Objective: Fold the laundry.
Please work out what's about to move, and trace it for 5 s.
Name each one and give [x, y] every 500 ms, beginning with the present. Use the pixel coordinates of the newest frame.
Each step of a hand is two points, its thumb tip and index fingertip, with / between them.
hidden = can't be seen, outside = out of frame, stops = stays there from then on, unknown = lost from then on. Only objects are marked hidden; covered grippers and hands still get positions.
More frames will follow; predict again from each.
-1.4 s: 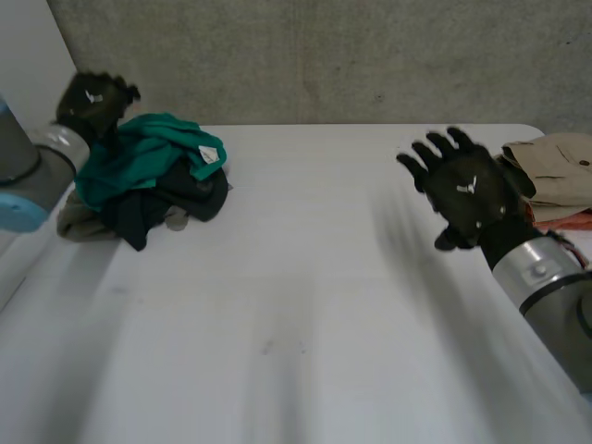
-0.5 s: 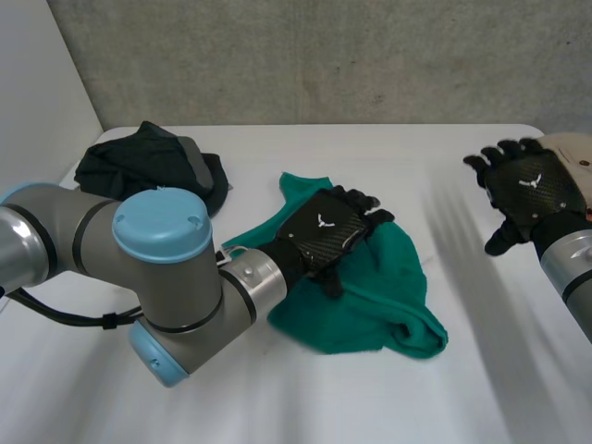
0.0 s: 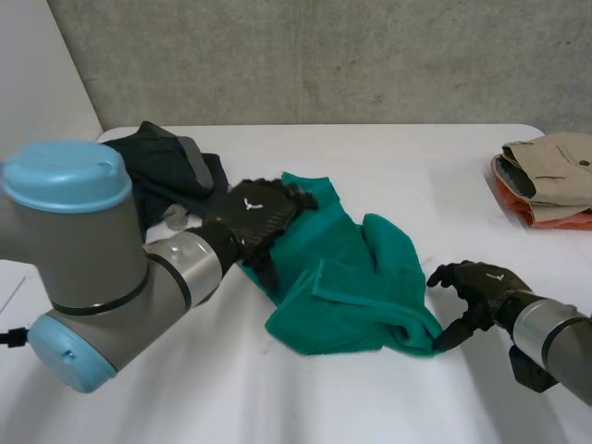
green towel: [344, 277] [330, 253] [315, 229] [301, 205] [299, 240] [296, 275] [296, 282] [291, 277] [286, 270] [279, 265] [289, 226]
left robot hand: [272, 285]/[315, 205] [264, 215]/[299, 155] [256, 144]/[282, 104] [248, 74]/[265, 54] [194, 116]/[218, 76] [140, 158]/[170, 97] [223, 336]/[246, 265] [223, 328]/[241, 272] [195, 265]/[208, 229] [178, 228]/[188, 204] [120, 202]/[132, 171]
right robot hand: [439, 345]/[429, 283] [413, 318]/[408, 269] [387, 290]/[387, 256] [361, 263]/[366, 242] [368, 253]/[358, 200] [376, 243]/[349, 157] [399, 317]/[364, 252] [411, 328]/[379, 262] [420, 318]/[392, 242] [399, 311]/[382, 256] [458, 223]/[453, 195]

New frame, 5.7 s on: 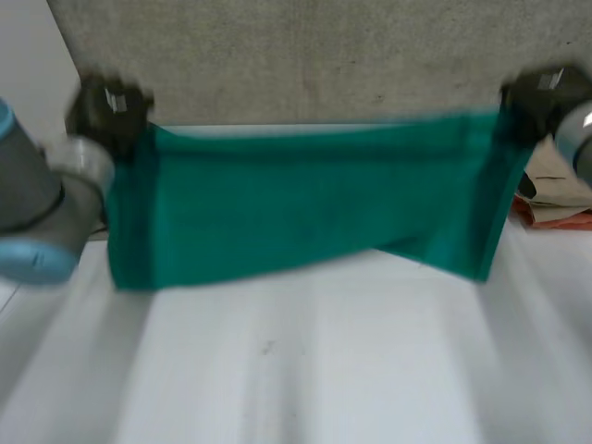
green towel: [310, 199] [351, 118] [346, 239] [347, 235] [341, 227] [338, 222] [339, 219] [342, 231] [342, 219] [333, 52] [328, 217]
left robot hand: [130, 155]/[146, 125] [129, 109]/[139, 84] [183, 235]/[196, 202] [183, 221]/[192, 189] [182, 218]/[192, 186] [179, 217]/[191, 186] [173, 216]/[185, 185] [162, 226]/[177, 199] [142, 205]/[161, 187] [123, 28]/[136, 26] [189, 261]/[204, 239]
right robot hand: [514, 139]/[505, 113] [535, 123]/[525, 94] [505, 290]/[479, 246] [510, 302]/[477, 256] [479, 272]/[453, 238] [463, 243]/[442, 219] [473, 215]/[454, 192] [508, 201]/[488, 178] [563, 175]/[539, 157] [568, 26]/[552, 23] [511, 241]/[492, 213]

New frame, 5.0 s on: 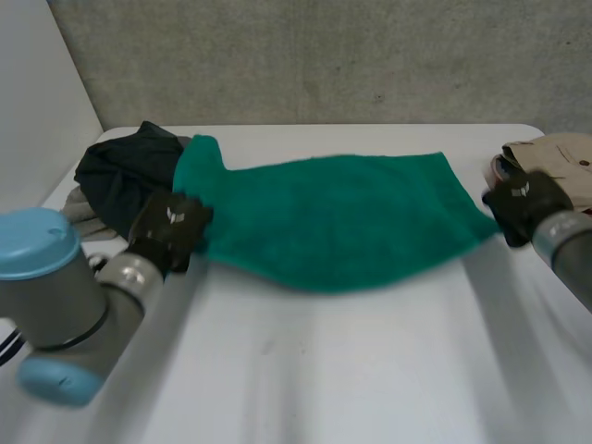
green towel: [328, 217] [347, 301] [333, 239] [333, 86] [344, 224] [356, 280] [382, 151] [392, 112] [354, 271] [349, 271] [350, 264]
left robot hand: [189, 261]/[204, 239] [178, 335]/[202, 305] [178, 208]/[191, 183] [165, 116]/[177, 89] [170, 295]/[191, 268] [180, 307]/[203, 280] [181, 138]/[196, 108] [172, 151]/[188, 118] [181, 332]/[206, 302] [192, 272]/[209, 248] [195, 263]/[222, 210]
right robot hand: [511, 241]/[492, 213] [564, 307]/[535, 279] [481, 176]/[468, 153] [516, 89]/[508, 62] [563, 245]/[541, 218] [573, 265]/[549, 239] [570, 108]/[560, 82] [590, 111]/[580, 87] [587, 298]/[561, 269] [515, 239]/[496, 211] [506, 259]/[478, 213]

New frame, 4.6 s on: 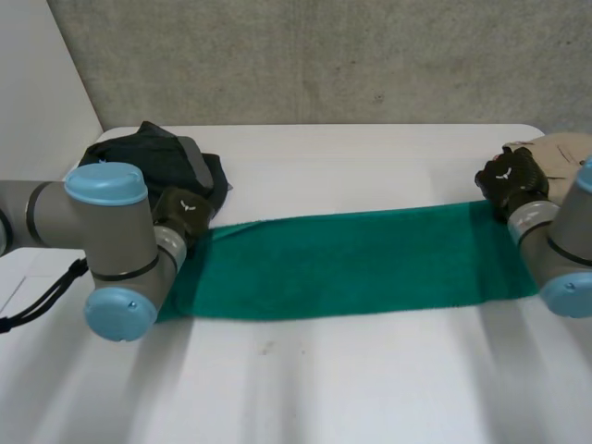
left robot hand: [194, 248]/[209, 226] [195, 267]/[225, 207] [195, 274]/[231, 199] [196, 272]/[231, 199] [196, 273]/[231, 200] [198, 275]/[233, 202] [199, 275]/[233, 201] [197, 277]/[232, 202] [195, 267]/[230, 189] [197, 269]/[232, 189] [197, 268]/[231, 185]
right robot hand: [498, 215]/[481, 187] [508, 270]/[478, 219] [509, 277]/[479, 226] [502, 251]/[484, 215] [494, 232]/[483, 211] [481, 229]/[471, 208] [469, 228]/[460, 194] [461, 217]/[454, 178] [506, 246]/[486, 195] [546, 270]/[532, 246] outside

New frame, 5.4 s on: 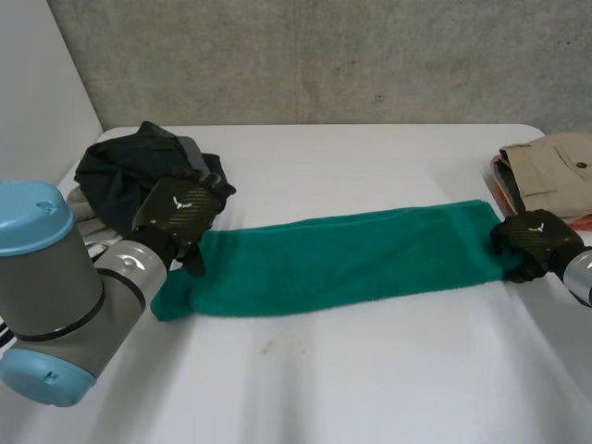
green towel: [346, 260] [353, 259] [337, 268] [320, 278] [306, 280] [300, 288] [298, 293] [298, 293] [285, 281] [440, 146] [564, 55]
left robot hand: [199, 273]/[234, 191] [198, 274]/[232, 190] [211, 265]/[247, 177] [225, 255]/[262, 164] [224, 256]/[261, 163] [252, 254]/[278, 160] [270, 334]/[275, 253] [282, 252]/[330, 161] [312, 263]/[376, 169] [307, 230]/[368, 127] [307, 207]/[369, 97]
right robot hand: [511, 277]/[497, 250] [546, 262]/[531, 241] [471, 283]/[446, 236] [397, 304]/[361, 232] [329, 295]/[298, 250] [334, 273]/[307, 192] [342, 316]/[314, 245] [339, 341]/[290, 264] [319, 319]/[288, 270] [467, 177]/[452, 141] [585, 63]/[583, 37]

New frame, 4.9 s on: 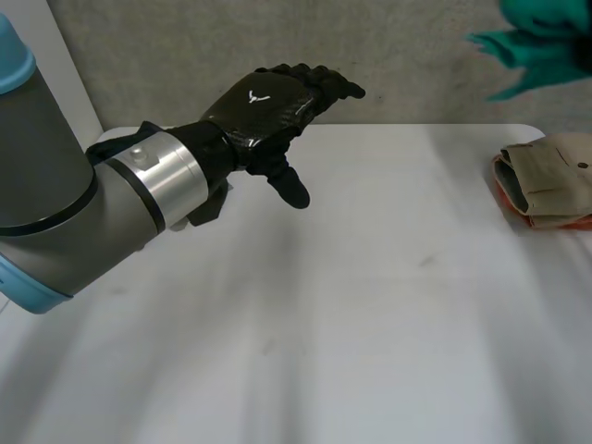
green towel: [564, 37] [563, 125] [562, 160] [562, 160] [562, 160] [562, 160] [562, 160] [562, 160] [562, 160] [562, 160] hidden
black garment: [150, 181] [150, 181] [150, 181] [155, 181] [163, 180] [169, 179] [197, 194] [303, 243] [315, 279] [327, 258] [326, 194]
folded beige shorts: [555, 179] [556, 187] stops
left robot hand: [302, 203]/[363, 93] [326, 223]/[394, 111] [224, 147]/[254, 47] [196, 131]/[210, 43] [272, 198]/[307, 113] [257, 204]/[298, 123] [177, 179]/[195, 143] [321, 189]/[345, 157] [268, 278]/[292, 225] [236, 256]/[258, 204] [242, 150]/[261, 117]
right robot hand: [585, 63]/[583, 37] outside [481, 143]/[451, 43] [479, 174]/[449, 76] [477, 225]/[446, 132] [474, 268]/[443, 178] [475, 276]/[445, 189] [495, 259]/[472, 176] [447, 279]/[420, 228] [425, 221]/[397, 189] [429, 147]/[404, 111]

